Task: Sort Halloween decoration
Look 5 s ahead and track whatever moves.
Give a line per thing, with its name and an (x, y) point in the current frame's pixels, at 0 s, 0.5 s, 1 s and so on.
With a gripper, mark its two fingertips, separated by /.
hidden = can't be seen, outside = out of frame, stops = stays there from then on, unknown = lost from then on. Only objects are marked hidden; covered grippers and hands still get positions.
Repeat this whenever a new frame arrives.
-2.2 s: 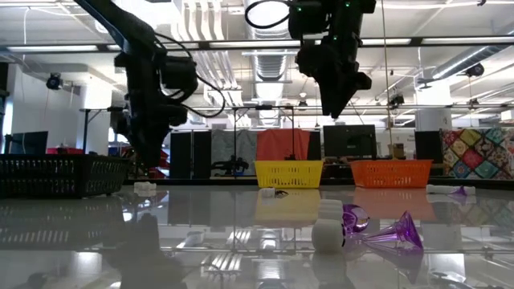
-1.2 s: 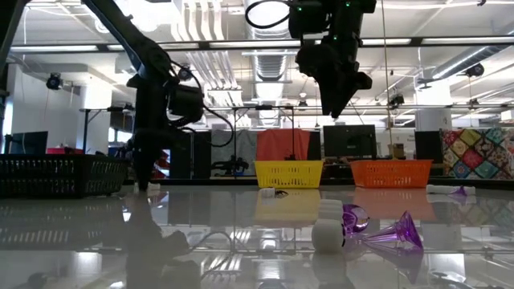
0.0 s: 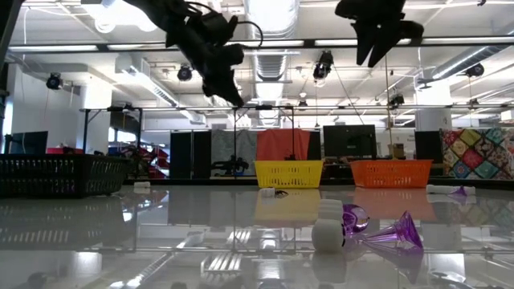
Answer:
small white toy bone: (241, 103) (262, 95) (283, 87) (297, 91) (301, 108) (304, 108) (307, 117) (319, 104) (323, 94) (324, 87) (326, 79)
robot's left gripper: (241, 105)/(241, 105) (259, 87)/(259, 87) (276, 84)/(276, 84) (298, 93)/(298, 93) (300, 108)/(300, 108) (303, 109)/(303, 109) (302, 122)/(302, 122) (317, 106)/(318, 106) (330, 90)/(330, 90) (331, 86)/(331, 86) (329, 79)/(329, 79)
robot's right gripper: (361, 65)/(370, 68) (361, 64)/(370, 66) (360, 68)/(369, 67) (368, 68)/(377, 66) (387, 88)/(395, 84) (415, 110)/(424, 105) (406, 103)/(416, 100) (395, 103)/(406, 100) (352, 89)/(362, 91) (340, 74)/(350, 77) (336, 61)/(345, 66)

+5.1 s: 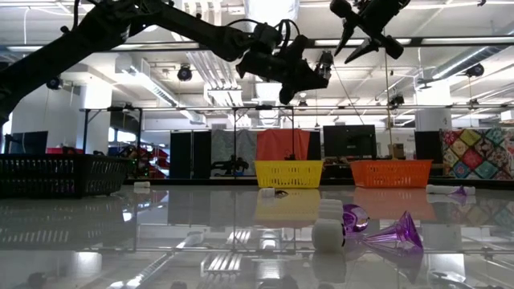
small white toy bone: (326, 78) (326, 77) (325, 76) (324, 75) (347, 99) (370, 123) (394, 147) (396, 151) hidden hidden hidden
robot's left gripper: (327, 80)/(327, 80) (327, 78)/(327, 78) (327, 78)/(327, 78) (327, 74)/(327, 74) (319, 82)/(320, 77) (290, 108)/(290, 103) (263, 114)/(263, 108) (246, 118)/(246, 111) (231, 103)/(231, 98) (212, 64)/(212, 58) (192, 36)/(192, 31)
robot's right gripper: (335, 57)/(343, 63) (324, 70)/(333, 76) (323, 75)/(328, 78) (326, 76)/(326, 77) (348, 86)/(348, 86) (391, 113)/(391, 113) (395, 143)/(396, 143) (395, 145)/(404, 143) (374, 133)/(384, 134) (360, 120)/(369, 124) (344, 116)/(351, 122)

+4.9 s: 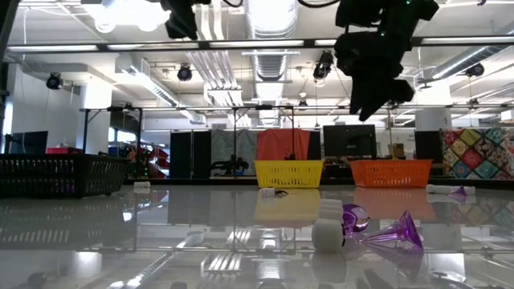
black spider ring: (280, 193) (280, 193) (280, 193) (280, 193) (280, 192) (278, 184) (279, 144) (290, 150) hidden hidden hidden
robot's left gripper: (194, 38)/(194, 32) (187, 33)/(186, 28) (156, 39)/(155, 34) (147, 34)/(145, 28) (147, 31)/(145, 24) (148, 33)/(146, 27) (148, 33)/(146, 27) (149, 34)/(148, 28) (147, 35)/(146, 29) (146, 56)/(145, 51) (140, 112)/(139, 110)
robot's right gripper: (354, 115)/(361, 121) (311, 142)/(319, 147) (272, 155)/(281, 159) (269, 183)/(280, 184) (278, 208)/(288, 207) (281, 202)/(281, 202) (277, 143)/(278, 143) (293, 148)/(293, 148) (295, 161)/(298, 162) (296, 142)/(305, 143) (282, 103)/(292, 106)

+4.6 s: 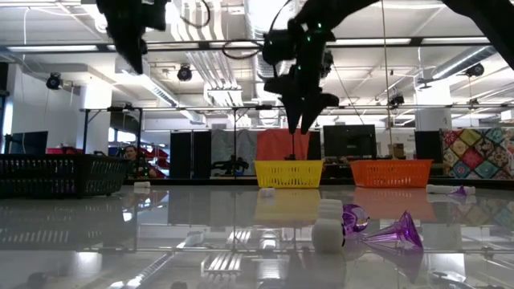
small white toy bone: (267, 193) (267, 193) (267, 193) (267, 193) (267, 193) (267, 193) (270, 192) (308, 161) (329, 124) (368, 136) (376, 152)
robot's left gripper: (141, 72)/(140, 68) (138, 114)/(137, 112) (138, 114)/(137, 112) (136, 114)/(135, 112) (132, 113)/(130, 111) (131, 113)/(129, 111) (131, 113)/(129, 111) (130, 113)/(128, 111) (125, 112)/(123, 110) stops
robot's right gripper: (294, 134)/(303, 135) (286, 99)/(295, 103) (282, 109)/(296, 113) (272, 142)/(290, 144) (264, 189)/(282, 189) (267, 197)/(283, 197) (274, 199)/(276, 199) (309, 164)/(310, 164) (331, 126)/(331, 126) (369, 137)/(369, 137) (386, 156)/(388, 155)

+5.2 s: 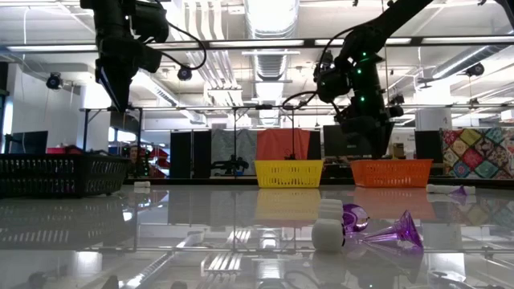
robot's left gripper: (122, 111)/(123, 109) (123, 112)/(125, 109) (115, 114)/(117, 112) (112, 113)/(111, 111) (113, 113)/(112, 111) (114, 112)/(113, 109) (115, 112)/(115, 110) (115, 112)/(115, 110) (117, 112)/(116, 110) stops
robot's right gripper: (382, 157)/(384, 155) (381, 151)/(383, 150) (383, 126)/(386, 125) (414, 93)/(420, 93) (442, 106)/(449, 104) (455, 162)/(460, 160) (459, 185)/(465, 184) (460, 189)/(467, 187) (467, 189)/(476, 187) (489, 204)/(493, 203) (472, 190)/(472, 190)

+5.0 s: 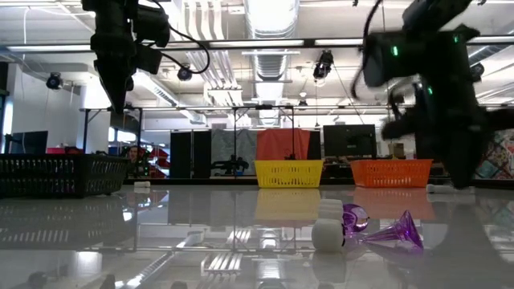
robot's left gripper: (119, 112)/(119, 110) (120, 112)/(120, 110) (112, 112)/(111, 109) (111, 111)/(111, 108) (112, 110)/(111, 107) (112, 110)/(112, 107) (113, 110)/(113, 107) (114, 110)/(113, 107) (114, 110)/(114, 107) (103, 102)/(103, 97) (77, 86)/(75, 79)
robot's right gripper: (472, 190)/(472, 190) (377, 150)/(377, 150) (319, 115)/(319, 115) (247, 98)/(247, 98) (177, 79)/(177, 79) (122, 97)/(123, 97) (101, 114)/(101, 114) (91, 123)/(91, 123) (89, 119)/(94, 126) (112, 111)/(121, 123) (205, 93)/(213, 104)

